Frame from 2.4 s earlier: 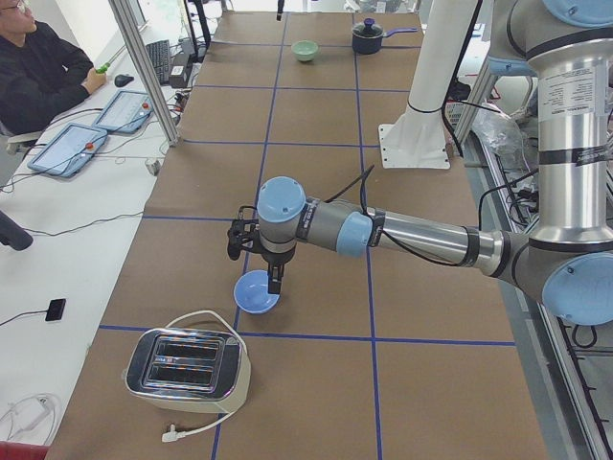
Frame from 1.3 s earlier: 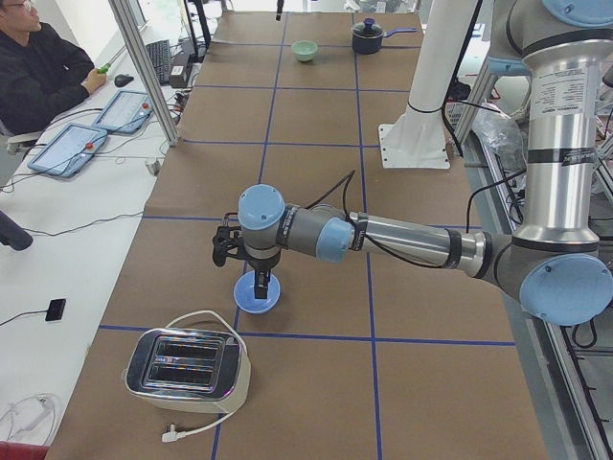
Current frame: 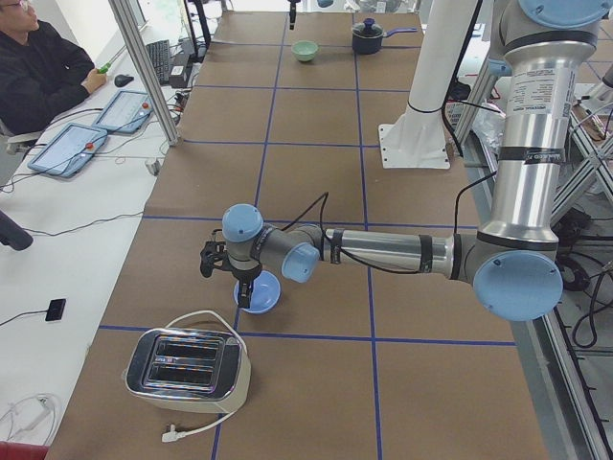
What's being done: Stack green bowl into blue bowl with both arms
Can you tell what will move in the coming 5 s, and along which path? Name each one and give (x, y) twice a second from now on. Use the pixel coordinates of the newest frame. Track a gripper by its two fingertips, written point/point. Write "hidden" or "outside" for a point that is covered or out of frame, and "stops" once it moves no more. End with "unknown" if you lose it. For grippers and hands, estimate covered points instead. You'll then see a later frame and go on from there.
robot's left gripper: (246, 303)/(251, 274) (245, 306)/(250, 277) (241, 309)/(247, 281) (240, 313)/(246, 285) (242, 314)/(248, 287) (241, 322)/(248, 295) (242, 322)/(249, 295) (244, 318)/(249, 299) (245, 315)/(248, 302) (247, 310)/(247, 307) (246, 299)/(247, 298)
robot's right gripper: (293, 29)/(293, 22) (302, 32)/(302, 24) (307, 36)/(307, 29) (309, 40)/(309, 32) (311, 43)/(310, 35) (311, 44)/(310, 36) (311, 44)/(310, 36) (310, 44)/(309, 37) (308, 44)/(308, 41) stops

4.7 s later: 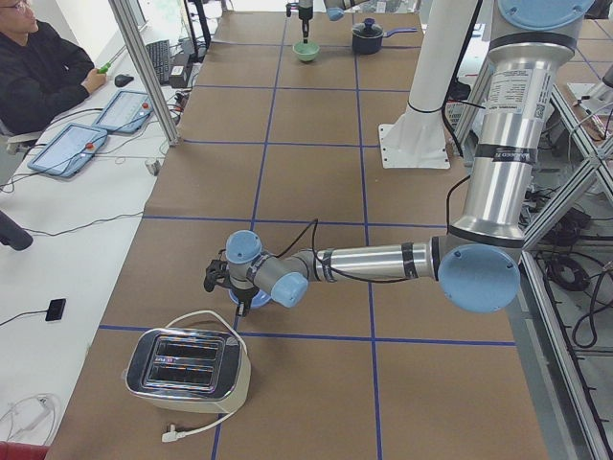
blue bowl: (251, 287) hidden hidden (265, 168) (275, 158) (286, 148) (296, 138) (301, 138) stops
green bowl: (306, 51) (298, 51) (289, 52) (275, 51) (272, 54) (269, 58) (267, 62) (267, 65) (276, 80) (288, 99) (298, 115)
robot's left gripper: (247, 309)/(247, 307) (247, 280)/(248, 279) (245, 232)/(245, 230) (267, 185)/(267, 184) (287, 159)/(286, 158) (298, 153)/(298, 152) (303, 150)/(303, 149) (305, 152)/(304, 145) (304, 157)/(303, 138) (278, 189)/(283, 167) (272, 219)/(280, 196)
robot's right gripper: (306, 43)/(306, 43) (300, 44)/(300, 43) (290, 44)/(290, 43) (277, 42)/(277, 41) (272, 45)/(272, 45) (271, 50)/(271, 50) (270, 52)/(270, 52) (270, 54)/(271, 54) (276, 71)/(276, 71) (292, 94)/(292, 94) (301, 104)/(301, 103)

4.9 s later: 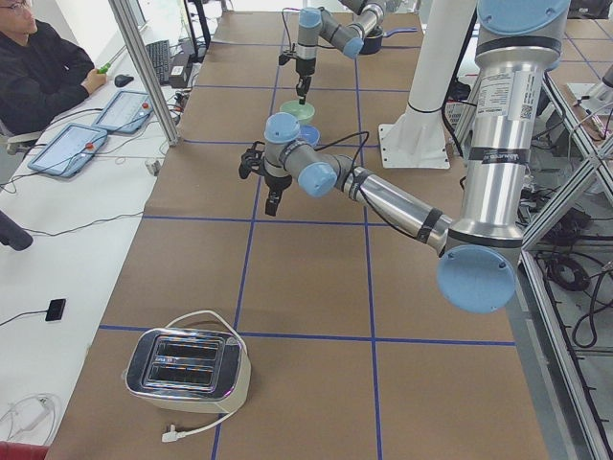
green bowl: (297, 113) (300, 119) (304, 125) (303, 128) (302, 130) stops
robot's left gripper: (272, 214)/(280, 191) (269, 229)/(279, 205) (268, 232)/(278, 207) (269, 235)/(279, 210) (269, 238)/(279, 212) (269, 238)/(279, 213) (269, 238)/(279, 212) (265, 241)/(275, 214) (254, 260)/(267, 232) (252, 269)/(266, 240) (254, 275)/(267, 245)
robot's right gripper: (299, 102)/(300, 102) (305, 109)/(305, 109) (306, 114)/(306, 113) (305, 115)/(306, 115) (303, 120)/(303, 120) (303, 121)/(303, 121) (294, 118)/(298, 111) (271, 87)/(276, 79) (259, 51)/(262, 43) (260, 26)/(262, 19) (272, 16)/(273, 10)

